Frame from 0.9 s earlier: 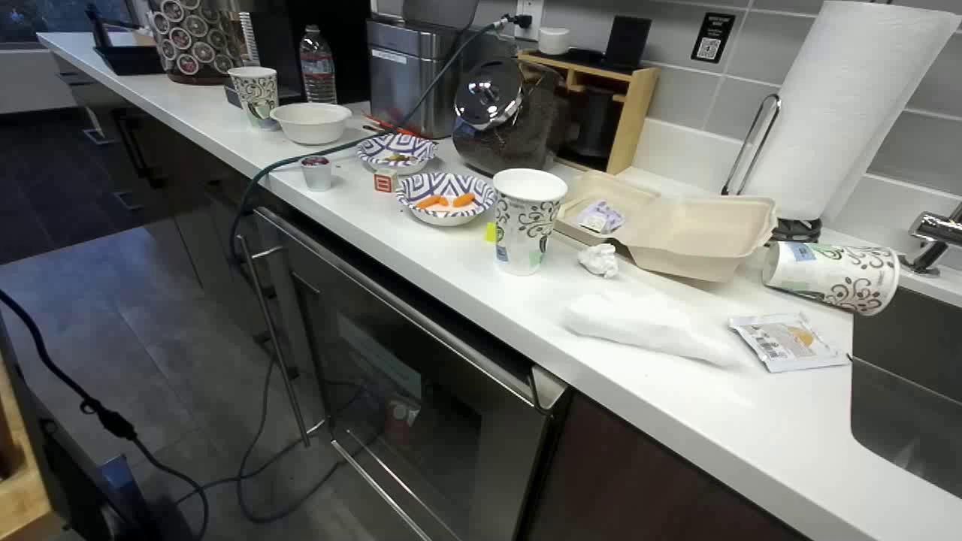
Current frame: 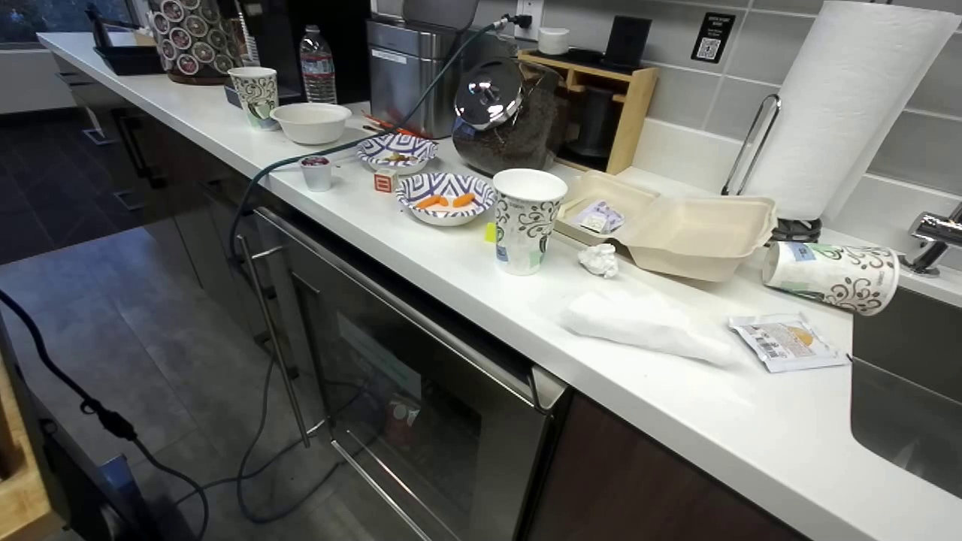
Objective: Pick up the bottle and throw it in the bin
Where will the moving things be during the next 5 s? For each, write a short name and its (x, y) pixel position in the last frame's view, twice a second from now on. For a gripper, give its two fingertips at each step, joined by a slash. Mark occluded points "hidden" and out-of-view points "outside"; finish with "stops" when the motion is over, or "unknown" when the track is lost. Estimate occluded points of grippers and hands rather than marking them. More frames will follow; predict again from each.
small white coffee pod cup: (317, 173) (317, 173) (317, 173) (317, 173) (317, 173) (321, 174) (320, 126) (303, 61) (308, 38) hidden hidden
gripper: (259, 38)/(233, 24) (261, 114)/(240, 98) (285, 130)/(263, 114) (314, 161)/(293, 147) (324, 174)/(307, 162) (325, 178)/(314, 170) (324, 133)/(312, 127) (306, 49)/(289, 45) (312, 44)/(295, 40) outside outside

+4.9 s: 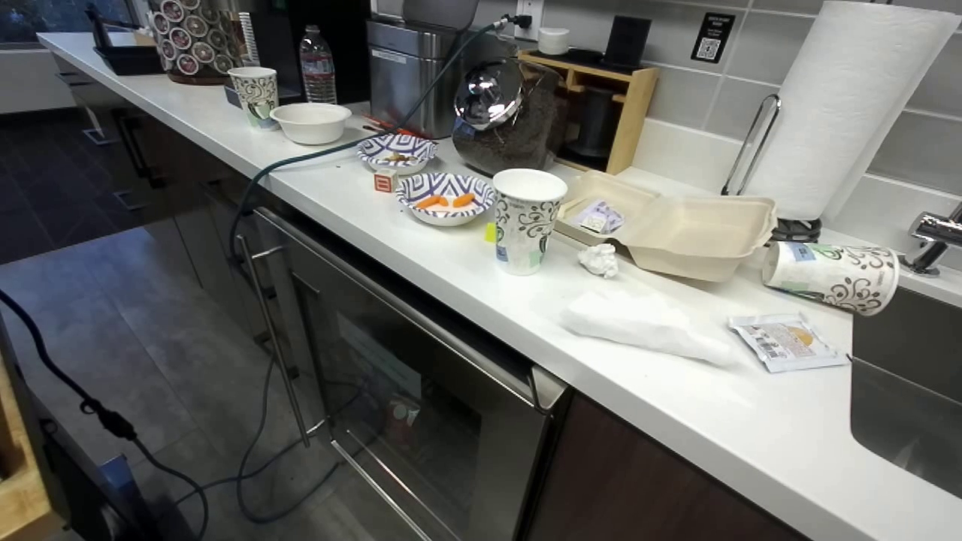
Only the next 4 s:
gripper: outside outside outside (410, 5)/(393, 9) (416, 8)/(395, 12) outside outside outside unknown

